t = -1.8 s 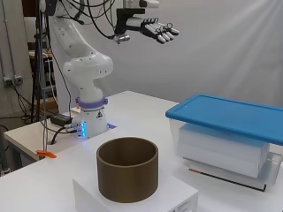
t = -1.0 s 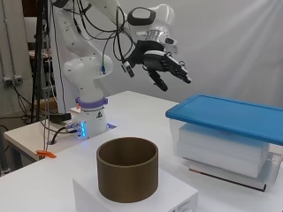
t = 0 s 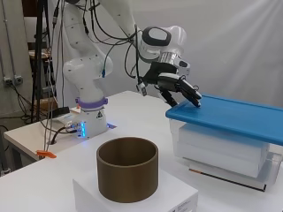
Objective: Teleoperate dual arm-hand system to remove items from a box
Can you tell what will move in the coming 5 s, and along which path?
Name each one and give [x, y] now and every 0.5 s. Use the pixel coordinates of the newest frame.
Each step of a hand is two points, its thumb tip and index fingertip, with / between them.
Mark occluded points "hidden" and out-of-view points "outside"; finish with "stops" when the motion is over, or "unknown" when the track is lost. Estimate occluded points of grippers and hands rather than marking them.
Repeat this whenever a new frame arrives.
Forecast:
blue plastic lid: [237, 117] [237, 115] [240, 110] [271, 121] [271, 121] hidden hidden hidden hidden hidden hidden
red and white snack packet: hidden hidden [230, 125] [230, 125] [230, 125] [230, 125] [230, 125] [230, 125] [230, 125] [230, 125] [223, 125]
five-fingered robot hand: [176, 107]/[201, 100] [176, 107]/[194, 109] [180, 92]/[197, 89] [199, 78]/[209, 72] [203, 95]/[212, 95] [211, 102]/[220, 106] [222, 103]/[231, 107] [233, 104]/[241, 109] [229, 95]/[246, 100] [229, 103]/[249, 110] [230, 120]/[248, 127]

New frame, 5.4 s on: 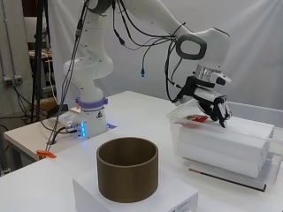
red and white snack packet: [191, 121] [192, 122] [192, 122] [192, 122] [193, 122] [197, 121] [197, 121] [197, 121] [199, 121] [202, 121] [201, 122]
five-fingered robot hand: [215, 119]/[227, 122] [197, 101]/[206, 102] [181, 89]/[188, 88] [174, 100]/[181, 99] [185, 112]/[191, 112] [200, 111]/[206, 111] [206, 99]/[213, 99] [182, 104]/[188, 104] [187, 112]/[193, 110] [196, 115]/[205, 113] [204, 115]/[214, 114]

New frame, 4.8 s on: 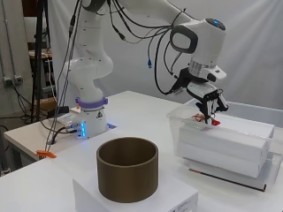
red and white snack packet: [203, 121] [199, 122] [201, 123] [203, 124] [208, 124] [213, 124] [217, 124] [215, 124] [213, 124] [209, 123] [194, 105]
five-fingered robot hand: [205, 115]/[215, 113] [201, 115]/[211, 116] [199, 107]/[209, 109] [198, 99]/[208, 102] [207, 107]/[221, 111] [217, 114]/[234, 120] [223, 120]/[241, 126] [214, 118]/[226, 124] [208, 118]/[217, 124] [208, 121]/[220, 127] [192, 105]/[203, 107]

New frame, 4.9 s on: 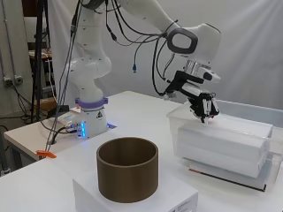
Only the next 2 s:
red and white snack packet: [203, 114] [159, 69] [129, 70] [107, 101] [86, 132]
five-fingered robot hand: [201, 114]/[213, 116] [154, 67]/[163, 71] [123, 67]/[131, 70] [103, 96]/[111, 99] [83, 126]/[91, 128]

